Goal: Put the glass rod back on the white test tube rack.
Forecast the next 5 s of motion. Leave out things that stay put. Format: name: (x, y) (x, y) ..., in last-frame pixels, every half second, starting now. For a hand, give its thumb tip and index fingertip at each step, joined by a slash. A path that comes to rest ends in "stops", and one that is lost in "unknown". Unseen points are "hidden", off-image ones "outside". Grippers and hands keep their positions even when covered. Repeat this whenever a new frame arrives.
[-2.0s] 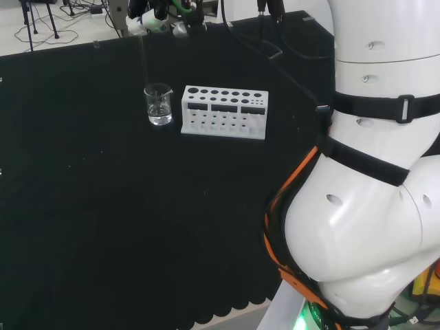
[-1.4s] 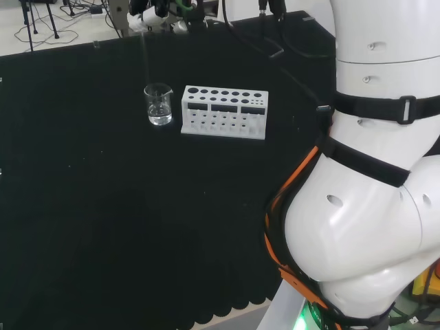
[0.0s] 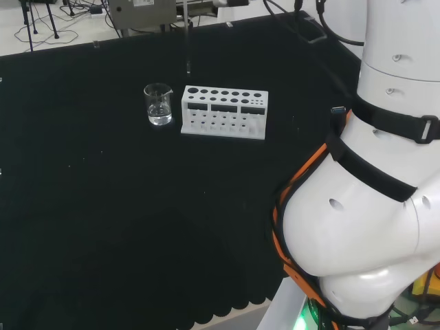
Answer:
clear glass rod: (186, 29) (207, 29) (220, 29) (223, 30) (224, 36) (223, 43) (220, 48) (219, 49) (218, 49) (217, 49) (223, 49)
five-fingered robot hand: outside outside outside (226, 0)/(221, 0) (225, 5)/(219, 3) (224, 10)/(216, 7) (222, 14)/(214, 11) (220, 16)/(212, 13) (219, 16)/(211, 13) (218, 16)/(210, 14) (223, 17)/(216, 14)

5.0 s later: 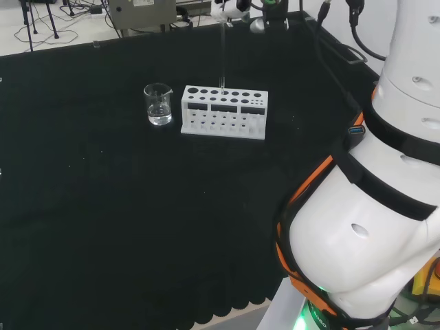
clear glass rod: (223, 49) (222, 47) (222, 47) (225, 45) (225, 43) (227, 46) (226, 53) (223, 57) (223, 59) (223, 55) (224, 52)
five-fingered robot hand: (223, 17)/(216, 14) (223, 15)/(215, 13) (223, 15)/(216, 12) (227, 11)/(219, 9) (226, 9)/(218, 7) (228, 12)/(220, 10) (227, 20)/(219, 17) (223, 23)/(216, 20) (223, 26)/(215, 24) (223, 24)/(216, 21) (224, 21)/(216, 18)

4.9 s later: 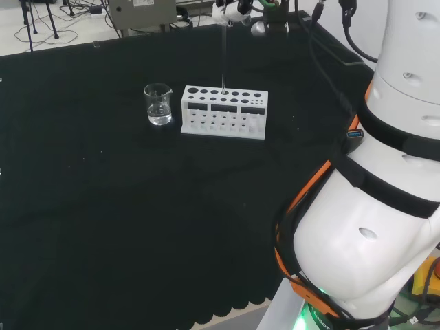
clear glass rod: (224, 52) (224, 54) (223, 58) (223, 64) (224, 74) (225, 81) (225, 84) (223, 84) stops
five-fingered robot hand: (224, 20)/(217, 17) (224, 22)/(216, 20) (223, 26)/(216, 23) (222, 33)/(215, 30) (223, 46)/(217, 41) (224, 55)/(219, 50) (224, 59)/(219, 54) (222, 59)/(218, 53) (220, 57)/(217, 49) (220, 55)/(215, 38) (222, 58)/(216, 39)

